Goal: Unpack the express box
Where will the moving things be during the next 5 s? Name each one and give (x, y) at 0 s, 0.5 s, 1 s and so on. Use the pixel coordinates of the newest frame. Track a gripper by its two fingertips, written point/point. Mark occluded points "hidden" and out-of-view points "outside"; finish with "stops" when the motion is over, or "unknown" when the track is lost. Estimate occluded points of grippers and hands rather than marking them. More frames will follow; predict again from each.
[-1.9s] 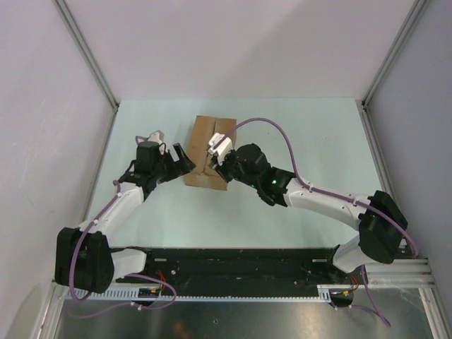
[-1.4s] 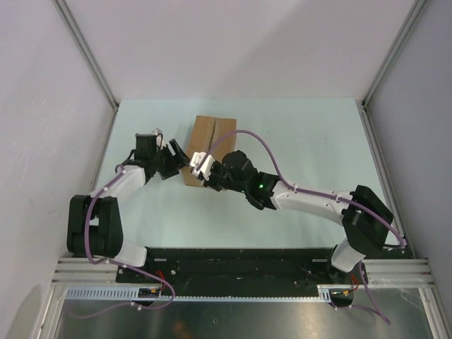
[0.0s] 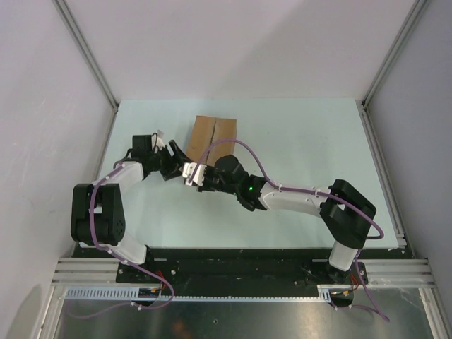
robot's right gripper: (193, 175)/(194, 173) (192, 174)/(192, 172) (192, 175)/(192, 172) (193, 174)/(193, 172) (194, 174)/(194, 172) (195, 174)/(195, 172) (194, 173)/(195, 171) (197, 172)/(197, 170) (199, 172)/(199, 170) (205, 171)/(205, 169) (209, 170)/(209, 168)

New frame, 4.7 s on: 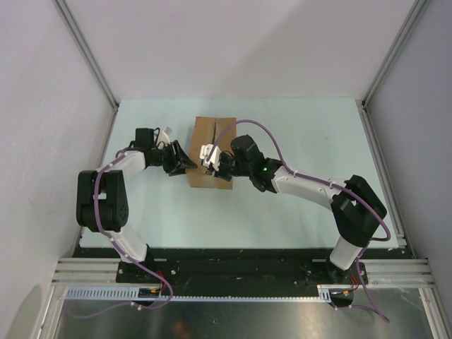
brown cardboard box: (213, 153) (213, 153) (214, 153) (215, 153) (214, 153) (208, 154) (208, 160) (208, 160) (207, 160) (206, 166) (204, 168)
yellow utility knife: (210, 171) (215, 168) (219, 161) (227, 142) (240, 141) hidden hidden (259, 129) (248, 134) (244, 146) (245, 147)
robot's left gripper: (189, 171)/(195, 166) (189, 171)/(195, 167) (186, 170)/(196, 162) (174, 156)/(188, 148) (173, 140)/(188, 132) (194, 136)/(208, 130) (198, 135)/(211, 133) (160, 137)/(178, 128) (169, 173)/(184, 161) (165, 168)/(180, 157) (160, 173)/(176, 161)
robot's right gripper: (208, 170)/(208, 168) (214, 169)/(214, 167) (216, 160)/(217, 158) (230, 134)/(231, 132) (245, 148)/(247, 147) (224, 164)/(226, 163) (240, 148)/(242, 148) (262, 124)/(264, 123) (248, 130)/(249, 130) (242, 146)/(244, 145) (244, 151)/(246, 150)

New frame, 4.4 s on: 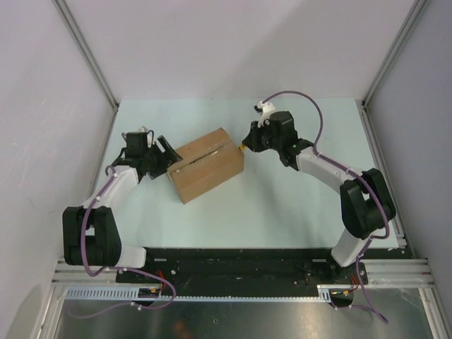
brown cardboard box: (206, 165) (204, 168) (202, 170) (200, 173) (197, 177) stops
yellow utility knife: (244, 145) (245, 147) (246, 148) (246, 153) (244, 167) (247, 167) (248, 161) (245, 158) (246, 160) (244, 158) (242, 157)
robot's left gripper: (167, 170)/(182, 158) (162, 171)/(177, 160) (143, 150)/(164, 137) (193, 122)/(214, 122) (208, 126)/(228, 130) (217, 141)/(232, 145) (218, 146)/(225, 147) (224, 149)/(232, 150) stops
robot's right gripper: (243, 142)/(245, 142) (243, 152)/(245, 151) (252, 140)/(254, 140) (246, 150)/(247, 150) (242, 167)/(243, 167) (256, 157)/(258, 157) (251, 158)/(252, 158) (249, 155)/(250, 156) (249, 157)/(250, 157) (247, 155)/(248, 156) (245, 154)/(246, 155)

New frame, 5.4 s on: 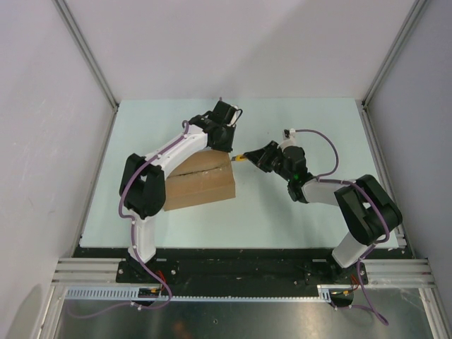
brown cardboard box: (196, 179) (196, 179) (195, 179) (195, 177) (195, 177) (192, 179) (190, 179) (190, 182) (190, 183) (183, 185) (182, 185)
yellow utility knife: (242, 157) (242, 156) (239, 157) (239, 158) (239, 160) (236, 162) (235, 165) (237, 171) (234, 186) (253, 170) (243, 155)
robot's left gripper: (224, 150)/(229, 150) (224, 150)/(229, 151) (228, 152)/(228, 152) (230, 152)/(230, 152) (227, 154)/(227, 154) (225, 156)/(225, 156) (226, 158)/(226, 158) (228, 164)/(228, 164) (229, 165)/(229, 165) (221, 165)/(228, 160) (192, 159)/(210, 152)
robot's right gripper: (245, 154)/(246, 155) (244, 153)/(245, 154) (241, 155)/(243, 155) (241, 156)/(243, 156) (239, 158)/(241, 158) (237, 160)/(239, 160) (237, 163)/(238, 163) (238, 170)/(239, 170) (236, 183)/(237, 182) (257, 167)/(258, 167) (249, 154)/(251, 154)

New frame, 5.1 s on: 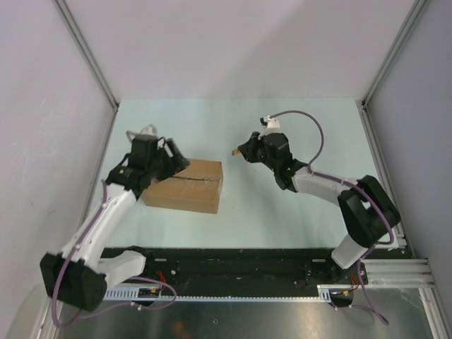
brown cardboard box: (182, 185) (182, 185) (183, 184) (183, 183) (189, 170) (195, 163) (197, 165) stops
yellow utility knife: (239, 150) (230, 153) (225, 156) (225, 157) (225, 166) (225, 175) (225, 175) (224, 172) (215, 175) (200, 183) (191, 184)
robot's left gripper: (172, 171)/(189, 162) (169, 195)/(186, 183) (168, 200)/(185, 188) (165, 202)/(183, 190) (167, 180)/(184, 169) (178, 159)/(194, 152) (163, 159)/(182, 153) (168, 187)/(185, 180) (169, 190)/(184, 184) (165, 186)/(182, 179) (163, 185)/(175, 178)
robot's right gripper: (241, 147)/(243, 147) (230, 148)/(231, 148) (227, 151)/(229, 151) (225, 154)/(226, 153) (227, 160)/(229, 160) (216, 179)/(217, 178) (228, 167)/(230, 166) (223, 168)/(225, 167) (219, 170)/(221, 169) (198, 178)/(199, 176) (188, 185)/(189, 183)

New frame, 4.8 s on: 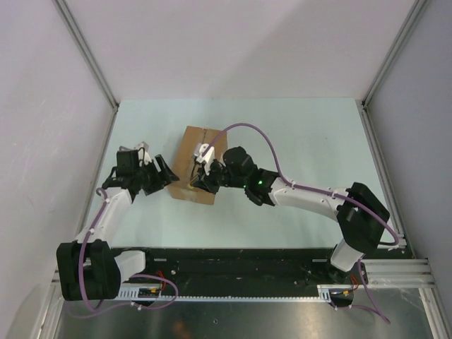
robot's left gripper: (163, 186)/(177, 178) (166, 183)/(171, 180) (167, 181)/(169, 179) (168, 174)/(170, 173) stops
robot's right gripper: (191, 182)/(192, 181) (186, 181)/(187, 179) (184, 183)/(184, 181) (180, 181)/(181, 179) (179, 177)/(180, 174) (180, 178)/(181, 176) (180, 179)/(180, 177) (180, 179)/(181, 177) (181, 180)/(181, 178) (182, 180)/(182, 178) (190, 181)/(191, 179)

